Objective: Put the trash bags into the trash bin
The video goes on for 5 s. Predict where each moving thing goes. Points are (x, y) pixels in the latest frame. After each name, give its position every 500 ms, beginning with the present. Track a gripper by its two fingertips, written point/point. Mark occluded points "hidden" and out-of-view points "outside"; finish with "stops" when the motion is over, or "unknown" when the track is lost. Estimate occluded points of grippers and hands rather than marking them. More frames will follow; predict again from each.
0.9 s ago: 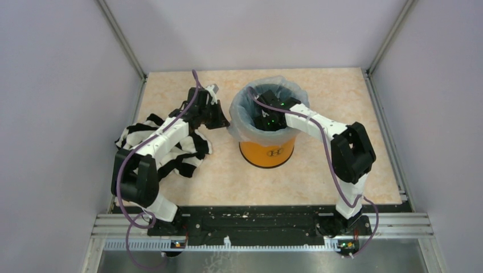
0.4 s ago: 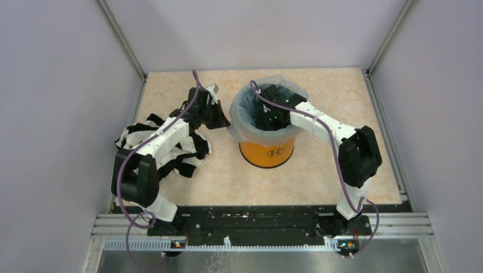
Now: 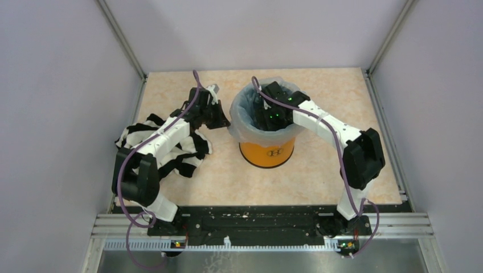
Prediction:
robot's left gripper: (229, 123)/(229, 123) (225, 123)/(230, 122) (214, 117)/(229, 114) (208, 97)/(225, 94) (231, 95)/(250, 97) (234, 104)/(251, 106) (239, 107)/(250, 109) (238, 105)/(250, 107) (235, 100)/(253, 102) (232, 95)/(254, 99) (224, 83)/(248, 88)
robot's right gripper: (264, 135)/(279, 130) (264, 121)/(280, 117) (269, 106)/(286, 102) (289, 95)/(312, 93) (285, 105)/(306, 103) (282, 110)/(301, 108) (287, 107)/(297, 106) (281, 106)/(299, 105) (280, 110)/(301, 109) (286, 105)/(310, 104) (295, 87)/(320, 87)

